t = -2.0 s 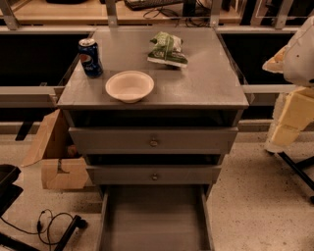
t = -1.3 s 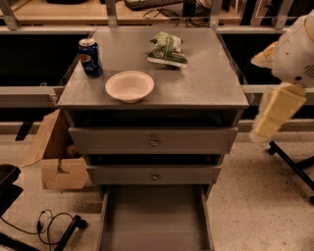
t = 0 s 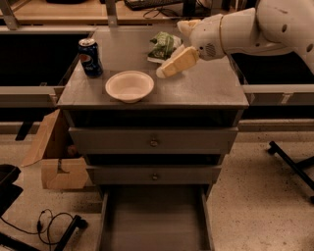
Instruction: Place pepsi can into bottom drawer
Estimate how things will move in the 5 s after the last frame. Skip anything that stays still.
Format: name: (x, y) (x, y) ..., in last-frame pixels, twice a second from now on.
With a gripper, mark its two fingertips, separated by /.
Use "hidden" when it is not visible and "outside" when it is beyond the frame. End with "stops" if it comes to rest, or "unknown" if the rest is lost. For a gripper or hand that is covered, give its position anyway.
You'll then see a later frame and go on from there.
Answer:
blue pepsi can: (91, 58) (91, 58) (91, 58) (91, 58) (91, 58) (91, 58) (91, 58) (90, 58) (90, 58) (92, 51) (98, 30)
robot gripper: (159, 74)/(179, 25) (150, 71)/(169, 26) (128, 66)/(150, 30) (107, 60)/(134, 29) (95, 59)/(123, 28) (85, 60)/(113, 29) (76, 60)/(103, 31) (71, 58)/(88, 38) (73, 54)/(80, 43) (76, 45)/(82, 37) (81, 26)/(87, 21)

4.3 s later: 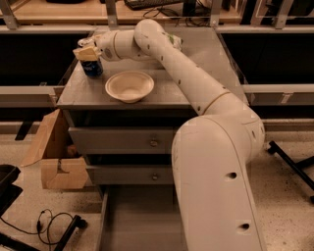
blue pepsi can: (90, 58) (96, 37) (102, 16) (111, 16) (127, 60) (139, 114) (144, 142) (144, 151) (145, 164) (147, 182) (148, 193)
robot gripper: (75, 52)/(80, 43) (79, 32)/(85, 27) (84, 13)/(91, 11) (91, 14)/(99, 10) (104, 54)/(114, 39) (119, 111)/(129, 95) (126, 139)/(136, 123) (127, 149)/(138, 133) (130, 162)/(139, 146) (135, 182)/(143, 166) (138, 194)/(144, 177)

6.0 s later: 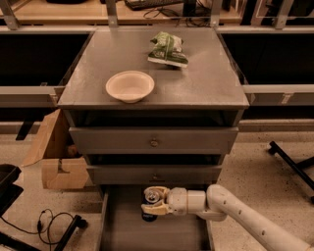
blue pepsi can: (151, 205) (144, 210) (139, 214) (133, 216) (128, 217) stops
robot gripper: (142, 207)/(146, 191) (136, 213)/(139, 196) (130, 217)/(134, 202) (125, 219)/(128, 205) (119, 220)/(122, 206) (119, 219)/(122, 205) (119, 219)/(122, 204) (119, 228)/(127, 198) (125, 236)/(133, 197) (135, 241)/(143, 197) (145, 237)/(157, 195)

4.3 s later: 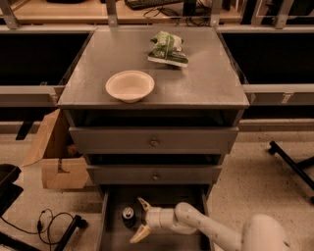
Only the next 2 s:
robot gripper: (131, 242)/(138, 198) (142, 238)/(153, 196) (153, 235)/(167, 194) (161, 232)/(178, 192) (165, 231)/(182, 190)

